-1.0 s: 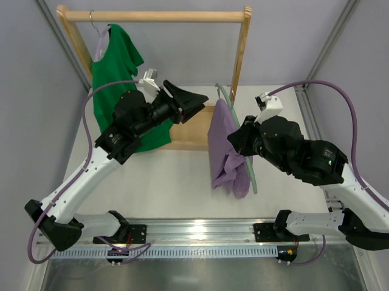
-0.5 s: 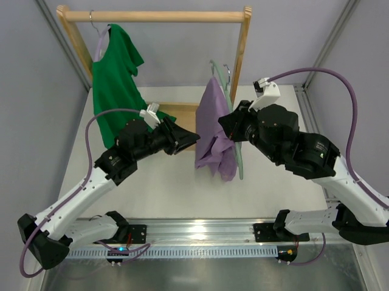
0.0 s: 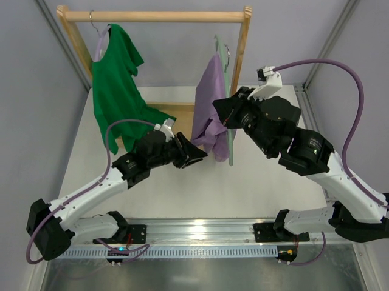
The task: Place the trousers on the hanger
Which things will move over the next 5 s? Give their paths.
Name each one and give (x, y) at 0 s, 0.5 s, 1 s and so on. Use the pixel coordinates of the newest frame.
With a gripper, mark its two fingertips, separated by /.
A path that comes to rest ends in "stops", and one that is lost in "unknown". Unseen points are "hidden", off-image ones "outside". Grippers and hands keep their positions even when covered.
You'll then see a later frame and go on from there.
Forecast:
pale green hanger: (226, 99) (233, 95) (227, 87) (221, 82) (215, 70) (219, 63) (219, 65) (222, 63) (222, 63) (222, 66) (222, 66)
purple trousers: (212, 111) (220, 108) (219, 102) (214, 102) (210, 94) (211, 87) (212, 90) (214, 91) (214, 92) (216, 95) (216, 94)
robot's left gripper: (202, 158)/(206, 154) (188, 156)/(199, 149) (186, 158)/(198, 152) (176, 154)/(189, 147) (178, 155)/(190, 149) (180, 156)/(192, 149) (182, 145)/(195, 139) (185, 129)/(201, 130) (202, 122)/(216, 125) (208, 128)/(208, 128) (200, 129)/(212, 130)
robot's right gripper: (215, 101)/(217, 101) (222, 98)/(223, 98) (215, 85)/(217, 85) (208, 80)/(209, 80) (203, 66)/(204, 66) (207, 59)/(209, 59) (210, 65)/(216, 68) (245, 111)/(255, 113) (271, 129)/(282, 130) (277, 132)/(290, 132) (277, 133)/(291, 134)

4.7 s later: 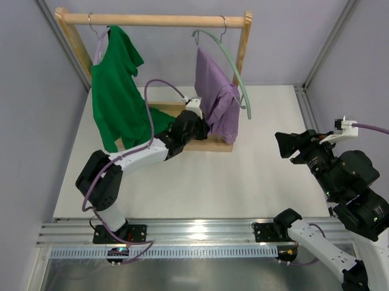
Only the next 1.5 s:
robot's left gripper: (209, 129)/(209, 129) (192, 129)/(211, 130) (153, 136)/(171, 139) (138, 147)/(153, 154)
robot's right gripper: (277, 132)/(290, 133) (268, 142)/(290, 143) (278, 150)/(301, 153) (284, 155)/(305, 159)

